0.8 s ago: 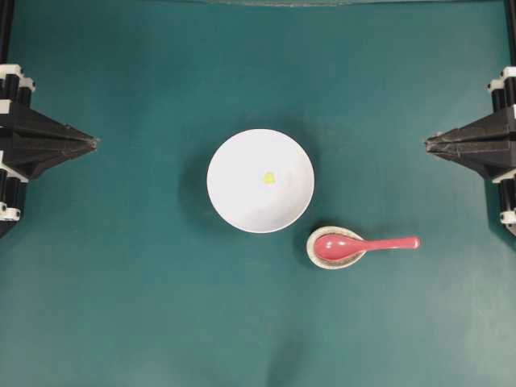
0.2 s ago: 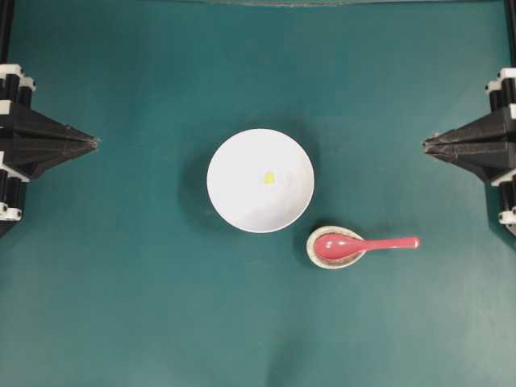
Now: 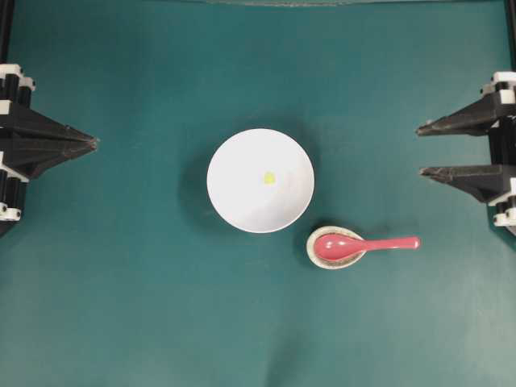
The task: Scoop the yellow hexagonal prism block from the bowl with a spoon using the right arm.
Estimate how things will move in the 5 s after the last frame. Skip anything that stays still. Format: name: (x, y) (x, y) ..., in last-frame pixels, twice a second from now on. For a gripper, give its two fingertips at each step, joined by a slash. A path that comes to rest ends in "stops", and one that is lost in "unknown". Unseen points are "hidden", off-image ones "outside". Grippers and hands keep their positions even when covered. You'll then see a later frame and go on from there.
red spoon: (363, 246) (363, 246) (363, 246) (363, 246) (363, 246) (363, 246) (363, 246) (362, 247) (357, 247) (352, 230) (335, 193)
right gripper: (417, 131)/(419, 172) (389, 157)/(391, 190) (378, 187)/(380, 218) (369, 216)/(371, 244) (369, 231)/(372, 258) (370, 230)/(372, 256) (371, 230)/(373, 255) (370, 234)/(372, 255) (367, 239)/(368, 253) (363, 223)/(365, 236) (351, 183)/(351, 197)

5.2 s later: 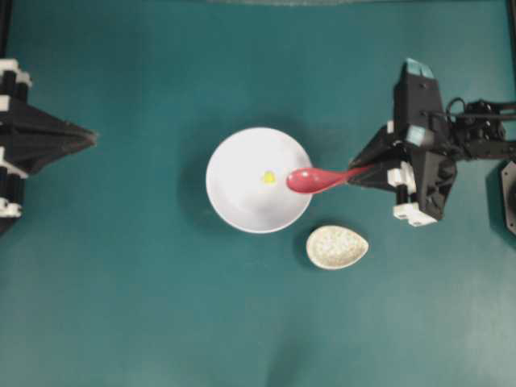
red spoon: (327, 177) (311, 174) (303, 167) (297, 170) (276, 174) (256, 177) (252, 177) (252, 170) (253, 163) (253, 156) (271, 142)
yellow hexagonal prism block: (269, 178) (269, 178) (269, 178) (265, 179) (245, 180) (225, 181) (223, 181) (219, 173) (216, 165) (212, 157) (231, 142)
right gripper: (348, 168)/(347, 181) (326, 161)/(328, 173) (316, 156)/(318, 168) (310, 160)/(313, 171) (289, 164)/(291, 175) (268, 168)/(269, 180) (260, 167)/(262, 178) (261, 160)/(261, 173) (261, 154)/(261, 167) (261, 147)/(260, 161) (282, 134)/(281, 150)

